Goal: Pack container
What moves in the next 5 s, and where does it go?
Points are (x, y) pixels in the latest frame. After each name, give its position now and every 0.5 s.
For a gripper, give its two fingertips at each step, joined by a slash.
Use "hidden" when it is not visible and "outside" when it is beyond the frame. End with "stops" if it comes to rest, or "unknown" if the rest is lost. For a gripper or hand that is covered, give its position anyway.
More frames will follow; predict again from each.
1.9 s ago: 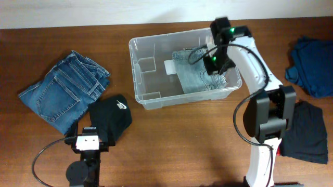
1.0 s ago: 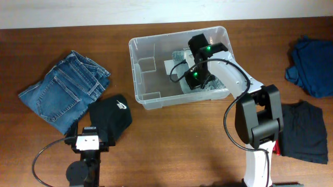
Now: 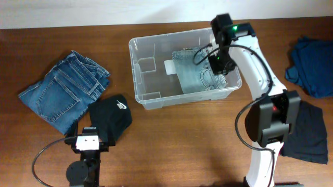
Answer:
dark teal shirt: (313, 67) (313, 67) (313, 67) (313, 67) (313, 67) (313, 67) (313, 67) (297, 69) (273, 70) (270, 70) (269, 70)
robot's right gripper: (224, 72)/(224, 71) (224, 79)/(224, 79) (241, 38)/(247, 38) (282, 40)/(311, 51) (330, 59)/outside outside (312, 71)/(312, 71) (298, 77)/(298, 78) (263, 78)/(263, 78) (265, 56)/(284, 61) (279, 68)/(301, 75)

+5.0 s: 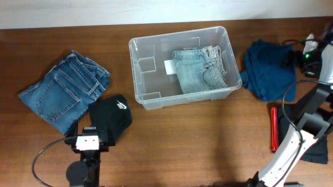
dark teal shirt: (269, 70) (268, 70) (268, 70) (268, 70) (269, 70) (277, 61) (283, 54) (266, 41) (217, 28) (169, 35) (155, 44)
robot's right gripper: (279, 68)/(301, 75) (266, 75)/(288, 78) (267, 75)/(288, 79) (270, 76)/(280, 78) (275, 77)/(276, 78) (284, 60)/(285, 60) (289, 54)/(290, 54) (281, 33)/(282, 33) (220, 25)/(221, 24) (180, 35)/(182, 35) (163, 44)/(164, 43)

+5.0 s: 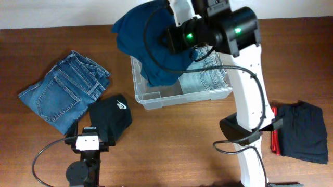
dark teal shirt: (155, 44) (149, 50) (146, 60) (151, 63) (155, 66) (159, 67) (162, 68) (166, 69) stops
robot's right gripper: (163, 44)/(164, 43) (155, 49)/(156, 49) (151, 58)/(152, 58) (154, 62)/(155, 61) (159, 64)/(160, 63) (163, 68)/(169, 66) (170, 67)/(181, 63) (172, 63)/(189, 58) (172, 65)/(192, 58) (173, 65)/(191, 60) (199, 61)/(199, 61)

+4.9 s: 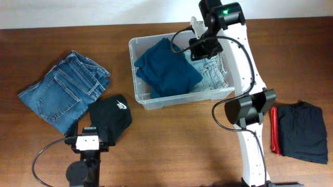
dark teal shirt: (168, 69) (168, 69) (165, 69) (162, 70) (160, 70) (161, 71) (162, 72) (162, 73) (163, 75) stops
robot's right gripper: (195, 60)/(199, 59) (204, 70)/(204, 70) (188, 84)/(188, 84) (178, 89)/(178, 89) (168, 92)/(168, 92) (170, 90)/(171, 90) (173, 64)/(174, 64) (170, 78)/(174, 77) (171, 83)/(176, 81) (176, 81)/(177, 81) (174, 99)/(174, 99)

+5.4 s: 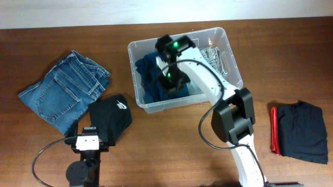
robot's right gripper: (170, 92)/(170, 92) (156, 65)/(156, 65) (147, 81)/(157, 76) (136, 78)/(155, 70) (168, 37)/(185, 29) (163, 53)/(164, 53) (166, 71)/(166, 71) (151, 51)/(151, 51) (143, 69)/(143, 69) (147, 74)/(147, 74) (203, 36)/(203, 36)

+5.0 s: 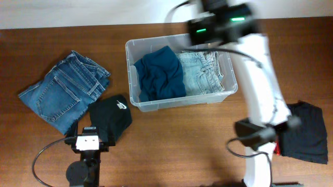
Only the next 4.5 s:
robot's right gripper: (203, 36)/(203, 36) (283, 67)/(284, 68) (290, 95)/(297, 98) (287, 106)/(295, 109) (294, 108)/(314, 117) (271, 120)/(298, 132) (268, 121)/(294, 130) (266, 123)/(291, 131) (266, 125)/(291, 134) (272, 127)/(282, 131)

